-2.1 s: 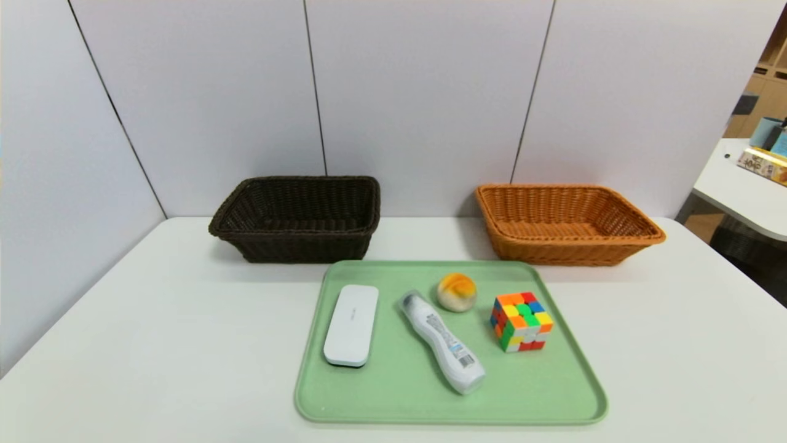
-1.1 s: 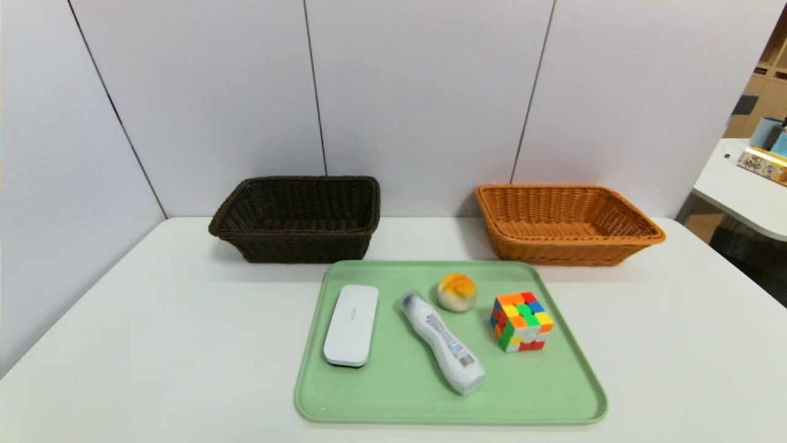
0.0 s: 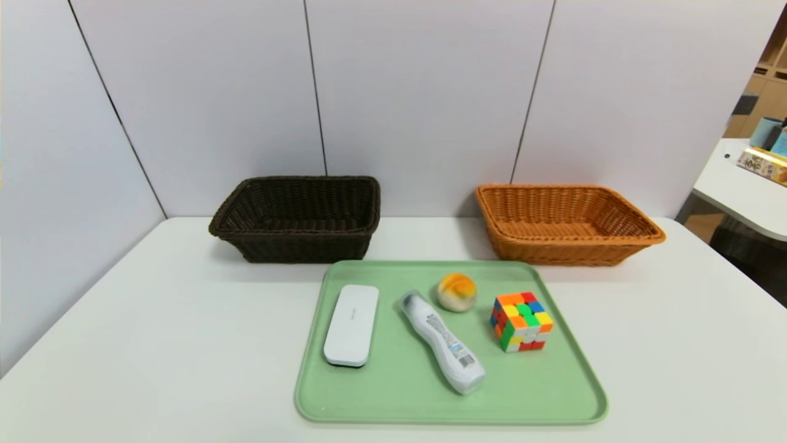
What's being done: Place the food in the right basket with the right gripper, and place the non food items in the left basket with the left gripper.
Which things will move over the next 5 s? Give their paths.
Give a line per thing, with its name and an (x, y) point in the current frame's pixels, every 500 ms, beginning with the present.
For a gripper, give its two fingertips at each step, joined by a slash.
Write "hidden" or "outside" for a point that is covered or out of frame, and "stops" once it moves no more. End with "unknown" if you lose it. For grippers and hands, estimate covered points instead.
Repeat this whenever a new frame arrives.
robot's left gripper: outside outside (32, 348)/(112, 361) (79, 331)/(154, 330) (166, 340)/(236, 332) (235, 310)/(305, 309) (275, 299)/(343, 299) (305, 310)/(374, 306) (319, 318)/(386, 317) (320, 323)/(385, 325) (330, 322)/(393, 324)
robot's right gripper: outside outside outside (760, 389)/outside (708, 362)/(774, 348) (635, 342)/(692, 323) (599, 348)/(642, 313) (599, 362)/(630, 316) (600, 365)/(632, 319) (608, 368)/(639, 321) (612, 369)/(643, 322)

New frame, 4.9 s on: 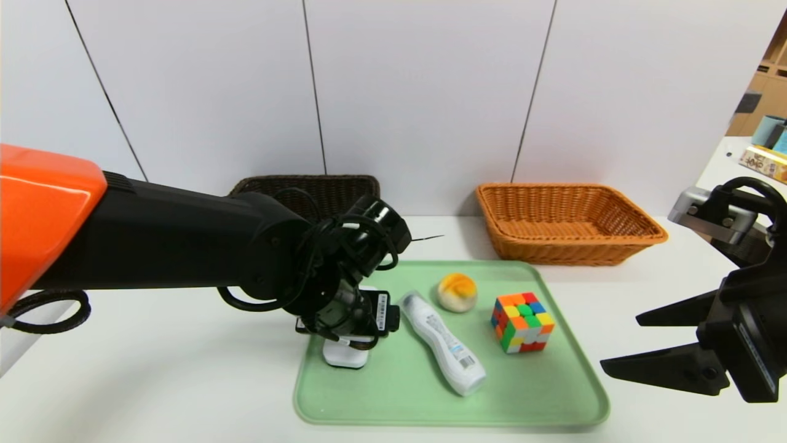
white flat case: (352, 325) (352, 326) (355, 326) (354, 313) (347, 266) (322, 193) (294, 168) (287, 173) (289, 184) (288, 191) (288, 196)
robot's left gripper: (328, 322)/(391, 325) (332, 323)/(394, 327) (341, 326)/(383, 329) (339, 319)/(376, 321) (331, 264)/(370, 267) (305, 189)/(344, 189) (276, 170)/(311, 168) (273, 177)/(304, 175) (278, 189)/(307, 187) (279, 200)/(308, 198) (277, 207)/(305, 205)
robot's right gripper: (610, 370)/(641, 322) (615, 374)/(646, 326) (619, 374)/(650, 325) (624, 375)/(654, 325) (627, 376)/(657, 326) (628, 379)/(658, 329) (617, 366)/(649, 319) (615, 366)/(646, 320) stops

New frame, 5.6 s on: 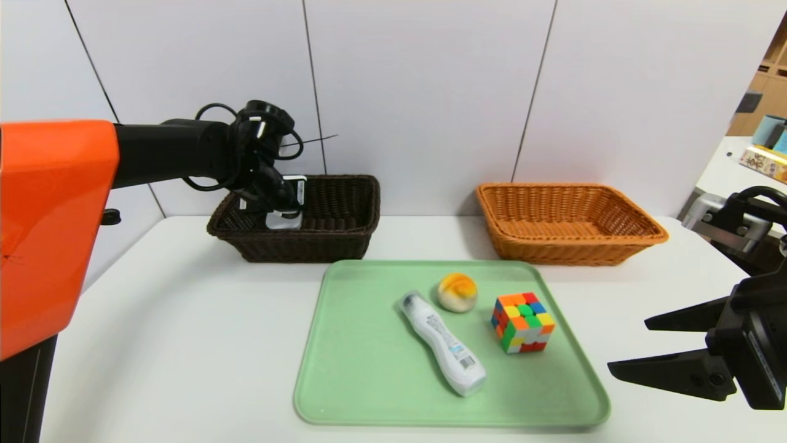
white flat case: (287, 203) (287, 203) (289, 212) (293, 225) (293, 225) hidden hidden hidden hidden hidden hidden
robot's left gripper: (276, 209)/(304, 207) (276, 208)/(304, 206) (273, 206)/(310, 203) (263, 182)/(309, 178) (273, 170)/(330, 164) (332, 218)/(405, 216) (358, 265)/(438, 275) (390, 287)/(470, 304) (406, 304)/(483, 325) (404, 304)/(475, 321) (398, 316)/(466, 321)
robot's right gripper: (617, 372)/(649, 326) (617, 372)/(649, 326) (617, 372)/(649, 326) (619, 372)/(651, 325) (625, 370)/(659, 325) (642, 370)/(677, 328) (643, 335)/(676, 293) (656, 312)/(682, 264) (710, 289)/(723, 238) (730, 291)/(739, 239) (719, 305)/(731, 253)

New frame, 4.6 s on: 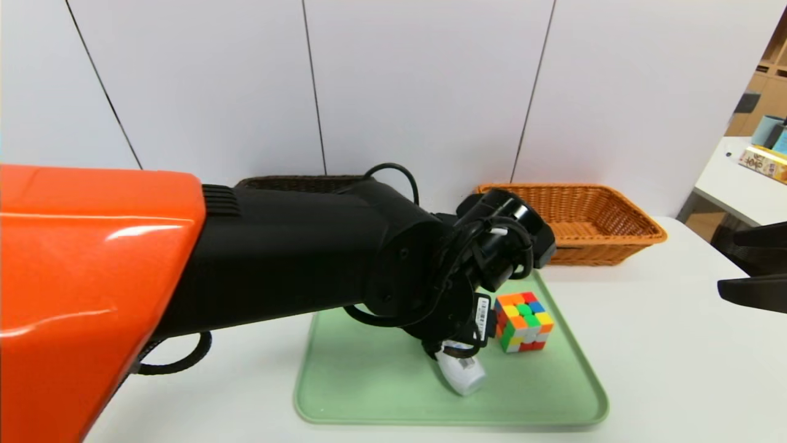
white plastic bottle: (443, 343) (443, 343) (442, 345) (434, 349) (421, 341) (404, 322) (374, 289) (329, 241) (279, 176) (281, 153) (278, 165)
robot's left gripper: (404, 305)/(474, 320) (396, 321)/(464, 325) (395, 333)/(461, 336) (412, 341)/(443, 342) (412, 338)/(432, 339) (387, 310)/(408, 310) (375, 299)/(397, 298) (305, 231)/(327, 233) (272, 174)/(291, 174) (277, 154)/(292, 156) (280, 156)/(292, 165)
robot's right gripper: (728, 294)/(737, 242) (718, 307)/(731, 254) (711, 319)/(725, 265) (712, 322)/(726, 267) (715, 321)/(729, 266) (727, 327)/(738, 270) (731, 330)/(741, 272) (733, 336)/(743, 276) (724, 345)/(736, 285) (717, 353)/(731, 294) (713, 358)/(731, 300)

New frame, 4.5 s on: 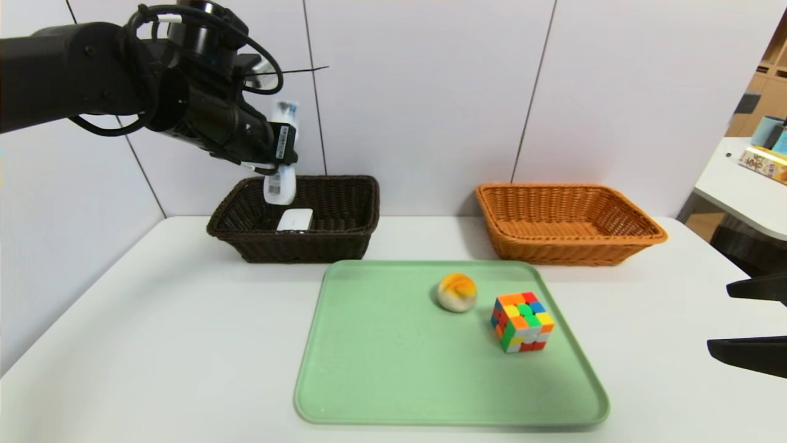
white plastic bottle: (282, 153) (279, 164) (275, 176) (282, 195) (281, 207) (280, 208) (280, 208) (280, 208) hidden hidden hidden
robot's left gripper: (277, 155)/(293, 157) (280, 156)/(292, 165) (278, 168)/(285, 181) (282, 190)/(289, 206) (277, 173)/(292, 205) (287, 146)/(323, 176) (303, 183)/(362, 188) (353, 244)/(424, 254) (361, 283)/(436, 308) (360, 293)/(433, 325) (363, 298)/(435, 331)
robot's right gripper: (717, 352)/(732, 293) (714, 359)/(731, 300) (708, 352)/(730, 299) (707, 350)/(730, 299) (707, 351)/(730, 299) (707, 349)/(731, 298) (706, 343)/(735, 297) (708, 338)/(739, 295) (691, 315)/(729, 283) (609, 273)/(651, 253) (521, 257)/(563, 243)

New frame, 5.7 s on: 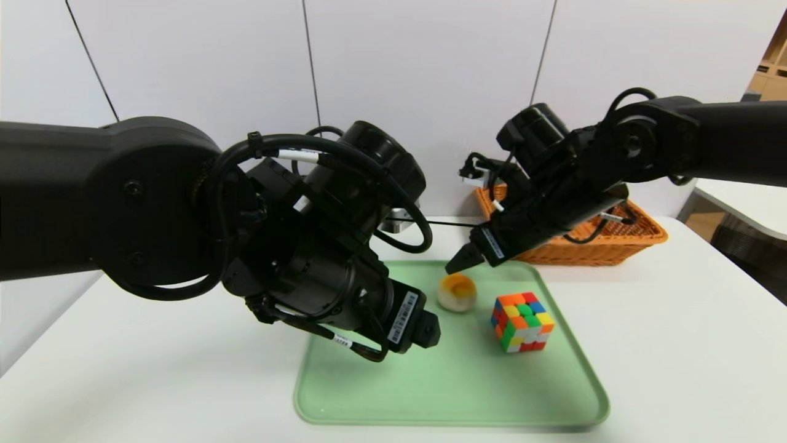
round pastry with orange top: (456, 292) (456, 292) (456, 292) (457, 291) (471, 264) (495, 213) (536, 185) (569, 204) (583, 219) (593, 232) (589, 234)
robot's left gripper: (364, 301)/(434, 333) (364, 300)/(434, 331) (366, 300)/(436, 331) (367, 299)/(437, 330) (367, 296)/(437, 327) (368, 295)/(439, 326) (368, 296)/(439, 327) (368, 296)/(439, 327) (369, 294)/(440, 326) (368, 296)/(438, 328) (358, 283)/(429, 314)
robot's right gripper: (452, 274)/(493, 252) (448, 295)/(485, 264) (450, 299)/(478, 274) (463, 291)/(464, 290) (467, 268)/(468, 268) (489, 200)/(490, 199) (546, 184)/(547, 183) (573, 204)/(577, 203) (561, 204)/(592, 201) (560, 196)/(602, 192) (576, 175)/(626, 173)

